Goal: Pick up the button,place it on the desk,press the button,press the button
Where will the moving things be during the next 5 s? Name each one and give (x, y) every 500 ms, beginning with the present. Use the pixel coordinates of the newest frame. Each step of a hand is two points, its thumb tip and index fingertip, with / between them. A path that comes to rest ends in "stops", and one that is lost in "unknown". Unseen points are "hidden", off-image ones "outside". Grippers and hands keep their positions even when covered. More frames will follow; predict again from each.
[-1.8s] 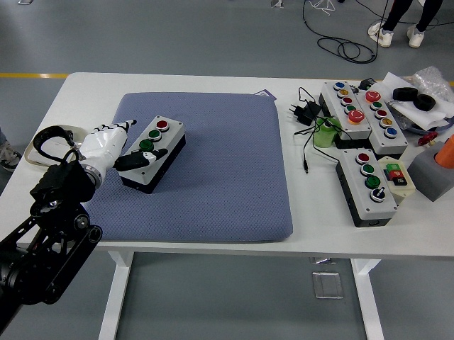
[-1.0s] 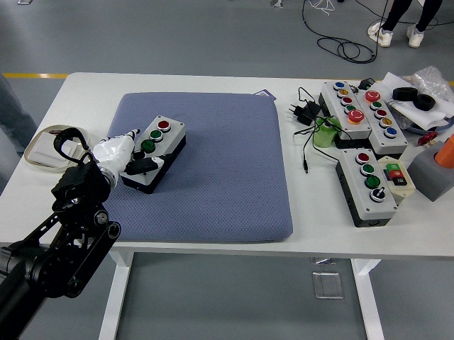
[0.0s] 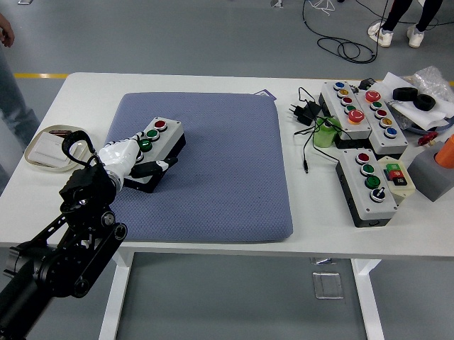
grey push-button control box: (152, 154) (150, 152) (150, 152) (153, 153) (154, 153) (154, 152) (156, 148) (160, 145) (163, 143) (170, 134) (187, 138)
white and black robot hand: (177, 159)/(143, 134) (169, 159)/(134, 134) (166, 160)/(130, 134) (166, 165)/(132, 139) (166, 167)/(133, 142) (163, 167)/(133, 143) (162, 163)/(134, 140) (164, 159)/(137, 135) (165, 155)/(140, 130) (170, 149)/(149, 119) (180, 156)/(171, 118)

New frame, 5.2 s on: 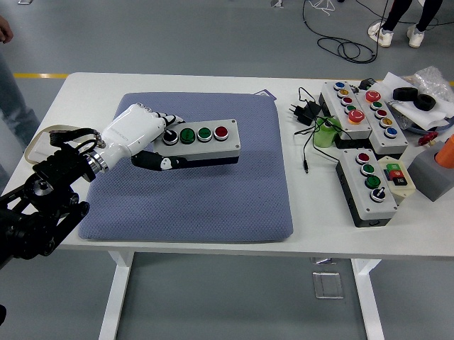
grey push-button control box: (196, 144) (209, 169) (201, 165) (198, 171) (192, 168) stops
white and black robot hand: (185, 161)/(183, 121) (194, 182)/(201, 142) (189, 178)/(192, 140) (186, 186)/(189, 148) (180, 181)/(180, 145) (179, 182)/(178, 147) (179, 182)/(181, 143) (182, 168)/(184, 120) (200, 124)/(195, 66) (208, 107)/(214, 62) (207, 134)/(226, 102)

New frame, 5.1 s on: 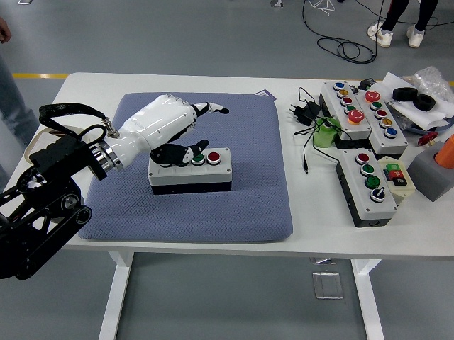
white and black robot hand: (207, 142)/(228, 111) (192, 166)/(214, 151) (182, 169)/(198, 156) (183, 169)/(200, 156) (192, 155)/(211, 141) (200, 165)/(218, 152) (198, 171)/(215, 157) (195, 169)/(212, 155) (189, 149)/(207, 135) (193, 120)/(197, 97) (176, 97)/(175, 66)

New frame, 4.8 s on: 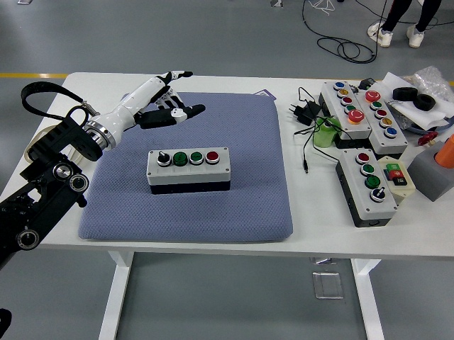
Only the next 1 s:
white and black robot hand: (204, 107)/(192, 74) (135, 82)/(150, 55) (87, 75)/(101, 48)

